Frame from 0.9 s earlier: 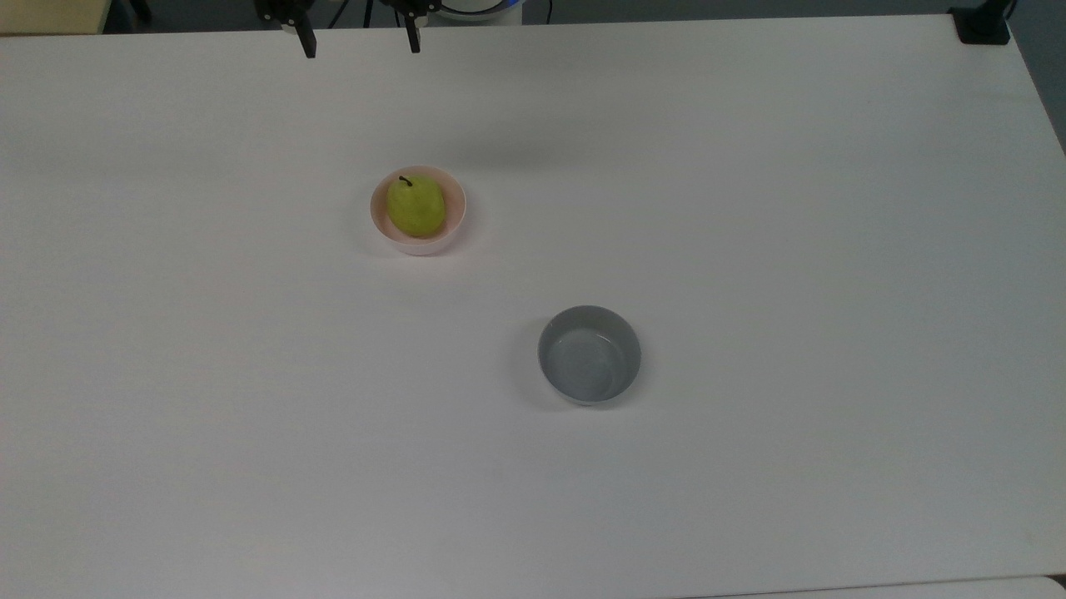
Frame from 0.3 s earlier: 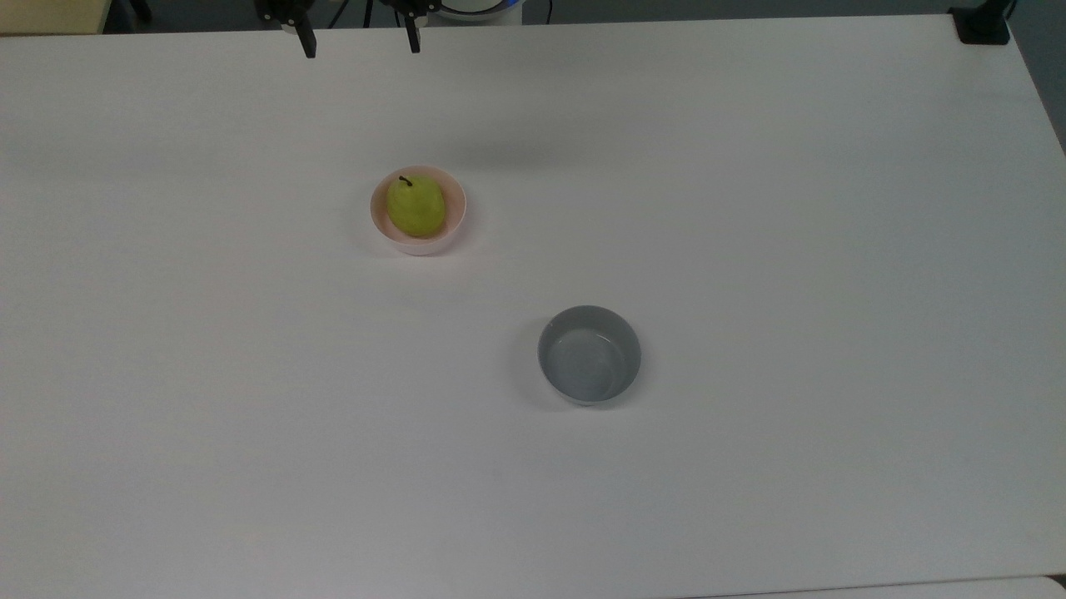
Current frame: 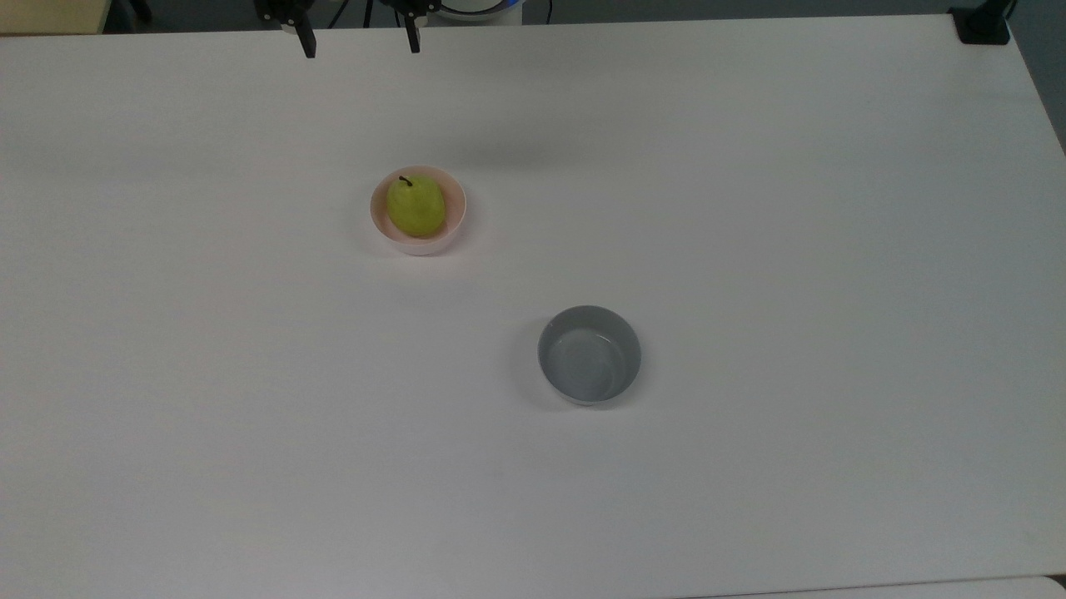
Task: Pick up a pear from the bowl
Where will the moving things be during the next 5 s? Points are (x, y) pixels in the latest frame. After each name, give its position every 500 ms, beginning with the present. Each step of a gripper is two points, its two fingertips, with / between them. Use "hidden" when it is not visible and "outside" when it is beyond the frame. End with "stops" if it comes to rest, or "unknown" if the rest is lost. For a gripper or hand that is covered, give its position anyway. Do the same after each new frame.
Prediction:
green pear: (416, 206) (416, 206) (416, 206) (416, 206) (416, 206) (416, 206) (416, 206) (418, 208) (412, 196) (391, 158) (342, 127)
gripper: (312, 52)/(409, 49) (304, 61)/(400, 47) (324, 78)/(414, 60) (343, 133)/(425, 116) (360, 173)/(436, 156) (378, 199)/(448, 181) (389, 209)/(444, 195) (397, 215)/(437, 205) (391, 204)/(432, 194) (372, 161)/(417, 151) (329, 124)/(381, 115)

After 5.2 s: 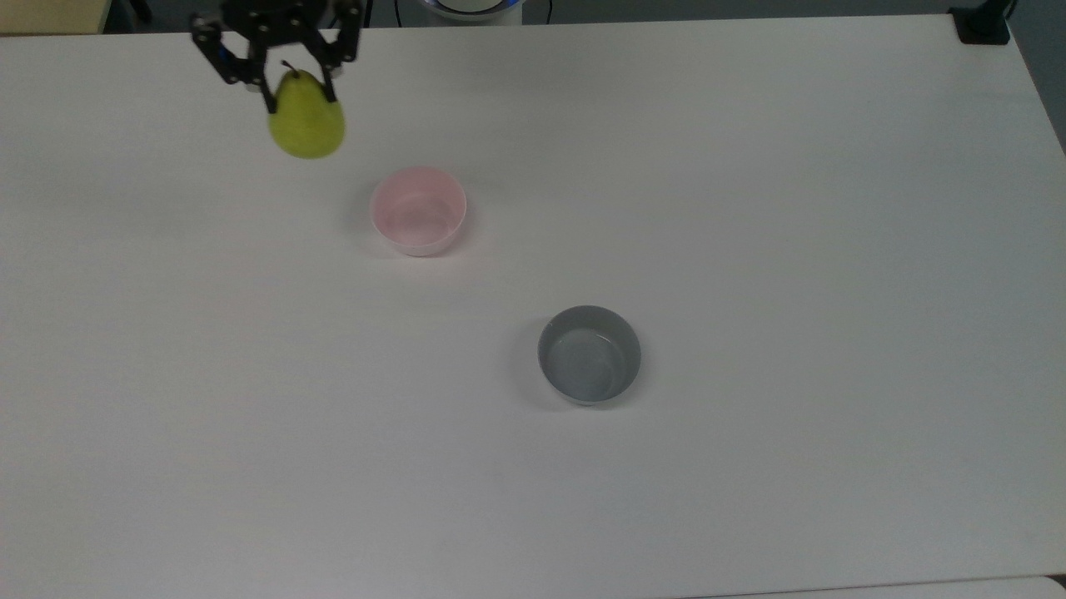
green pear: (306, 115) (215, 124) (189, 165) (186, 209) (190, 223) stops
gripper: (268, 107)/(322, 99) (175, 116)/(224, 105) (153, 170)/(199, 161) (159, 207)/(202, 200) (161, 220)/(203, 213) (152, 216)/(205, 211) (115, 188)/(195, 186) (112, 94)/(202, 94) outside (266, 1)/(363, 6) (292, 51)/(389, 53)

